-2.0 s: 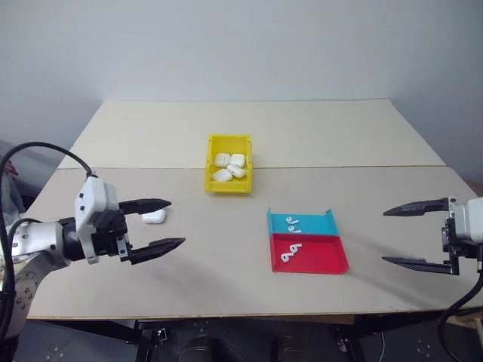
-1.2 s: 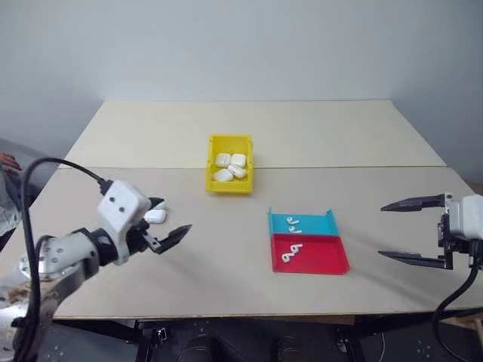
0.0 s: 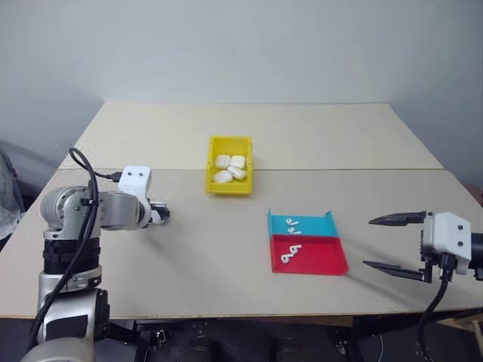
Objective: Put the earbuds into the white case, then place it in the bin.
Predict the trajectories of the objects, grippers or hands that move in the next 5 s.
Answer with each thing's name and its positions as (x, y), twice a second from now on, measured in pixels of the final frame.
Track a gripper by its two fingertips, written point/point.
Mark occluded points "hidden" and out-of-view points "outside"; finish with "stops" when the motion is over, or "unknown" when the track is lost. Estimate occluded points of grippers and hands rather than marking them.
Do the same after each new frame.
white earbud charging case: (154, 214) (154, 214) (154, 214) (154, 214) (154, 213) (214, 173) (249, 219) (234, 242) (232, 250) (231, 253) (229, 256)
left gripper: (137, 213)/(169, 213) (138, 214)/(170, 215) (139, 215)/(171, 218) (141, 215)/(169, 217) (143, 215)/(166, 216) (207, 167)/(226, 185) (241, 210)/(263, 235) (227, 230)/(248, 259) (226, 236)/(245, 265) (226, 239)/(243, 269) (225, 241)/(241, 271)
right gripper: (368, 222)/(362, 262) (370, 224)/(363, 262) (371, 225)/(364, 262) (372, 224)/(364, 262) (372, 223)/(364, 262) (368, 214)/(362, 253) (314, 228)/(325, 271) (288, 238)/(292, 263) (282, 244)/(288, 261) (282, 248)/(287, 263) (281, 251)/(285, 263)

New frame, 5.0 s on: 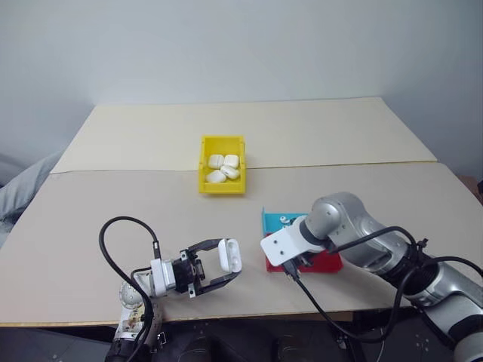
white earbud charging case: (229, 256) (230, 255) (230, 251) (241, 227) (259, 217) (259, 221) (257, 221) (257, 223) (237, 232) (221, 245) (224, 247)
white earbud: hidden hidden hidden (295, 210) (298, 160) (266, 200) (262, 207) (262, 212) (241, 223) (223, 237) (226, 239)
left gripper: (225, 241)/(241, 271) (225, 241)/(241, 271) (226, 237)/(242, 266) (235, 213)/(256, 244) (251, 204)/(275, 238) (252, 207)/(275, 242) (250, 207)/(273, 242) (250, 209)/(272, 244) (231, 219)/(249, 249) (216, 233)/(232, 260) (219, 235)/(235, 262)
right gripper: (281, 251)/(285, 263) (281, 252)/(285, 263) (283, 247)/(285, 254) (292, 205)/(292, 215) (293, 152)/(290, 167) (262, 190)/(259, 207) (258, 197)/(256, 215) (260, 201)/(260, 222) (278, 204)/(280, 223) (282, 204)/(285, 219) (285, 212)/(288, 224)

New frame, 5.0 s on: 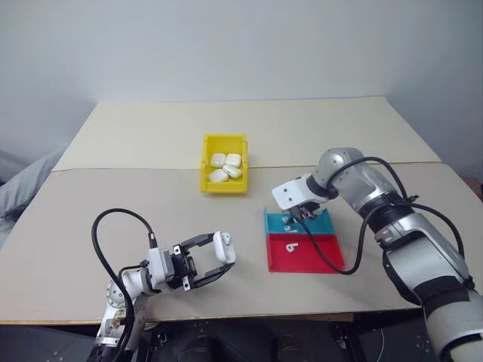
white earbud charging case: (224, 247) (224, 247) (225, 245) (226, 246) (226, 245) (227, 240) (239, 219) (264, 198) (273, 189) stops
white earbud: (226, 239) (226, 239) (226, 237) (228, 237) (228, 236) (229, 232) (241, 210) (267, 189) (276, 180) stops
white earbud: (288, 220) (288, 220) (288, 220) (288, 220) (288, 220) (288, 214) (287, 185) (298, 177) (295, 180) (285, 192) (282, 198)
left gripper: (219, 235)/(235, 262) (219, 235)/(235, 262) (219, 233)/(235, 260) (220, 233)/(236, 261) (220, 232)/(236, 259) (222, 228)/(238, 255) (232, 207)/(252, 236) (255, 188)/(279, 219) (264, 180)/(289, 212) stops
right gripper: (285, 212)/(288, 224) (285, 215)/(288, 228) (285, 215)/(288, 228) (285, 215)/(288, 228) (286, 217)/(289, 226) (286, 210)/(288, 218) (286, 180)/(285, 190) (296, 171)/(294, 183) (294, 172)/(290, 185) (284, 184)/(281, 198) (281, 189)/(278, 205)

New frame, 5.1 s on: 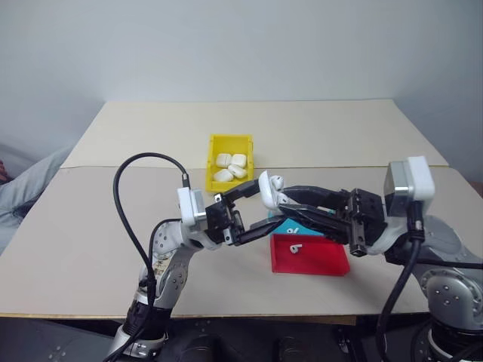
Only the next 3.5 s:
white earbud charging case: (273, 192) (272, 192) (285, 197) (288, 197) (259, 171) (225, 136) hidden (224, 174)
white earbud: (277, 183) (275, 183) (288, 191) hidden hidden hidden hidden hidden
white earbud: (281, 199) (280, 199) (291, 203) hidden hidden hidden hidden hidden
left gripper: (264, 183)/(288, 216) (263, 183)/(288, 215) (277, 186)/(296, 214) (279, 186)/(300, 214) (249, 164)/(270, 184) (214, 134)/(235, 144) (215, 138)/(248, 144) (189, 170)/(211, 189)
right gripper: (281, 190)/(278, 206) (295, 187)/(292, 201) (275, 176)/(274, 181) (257, 191)/(256, 196) (276, 181)/(276, 185) (290, 171)/(289, 175) (294, 177)/(294, 180) (361, 204)/(360, 207)

